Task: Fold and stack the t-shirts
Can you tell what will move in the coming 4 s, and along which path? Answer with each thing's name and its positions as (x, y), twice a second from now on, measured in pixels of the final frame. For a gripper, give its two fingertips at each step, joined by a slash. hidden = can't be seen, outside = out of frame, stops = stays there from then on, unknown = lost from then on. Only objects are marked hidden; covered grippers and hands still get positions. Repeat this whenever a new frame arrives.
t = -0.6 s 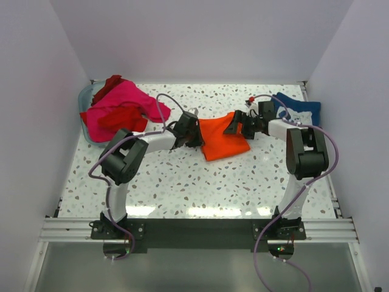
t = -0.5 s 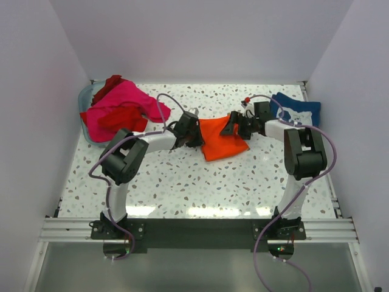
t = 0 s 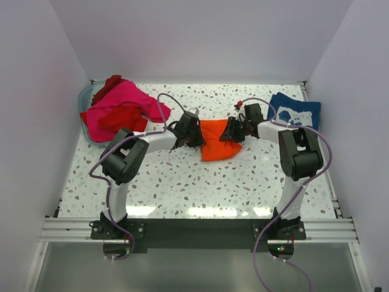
orange t-shirt: (219, 140) (238, 123) (257, 105) (276, 88) (285, 91) (289, 99) (291, 105) stops
robot's left gripper: (204, 143)/(205, 143) (196, 137)/(198, 137) (183, 154)/(185, 154) (178, 162)/(180, 162) (177, 164)/(179, 164) (173, 166)/(180, 165) (166, 158)/(177, 157) (156, 157)/(168, 156) (147, 159)/(161, 158)
robot's right gripper: (220, 140)/(225, 141) (233, 132)/(235, 132) (260, 102)/(262, 103) (281, 82)/(282, 83) (287, 86)/(289, 86) (290, 90)/(310, 94) (298, 95)/(320, 102) (241, 136)/(262, 139) (221, 174)/(241, 173)

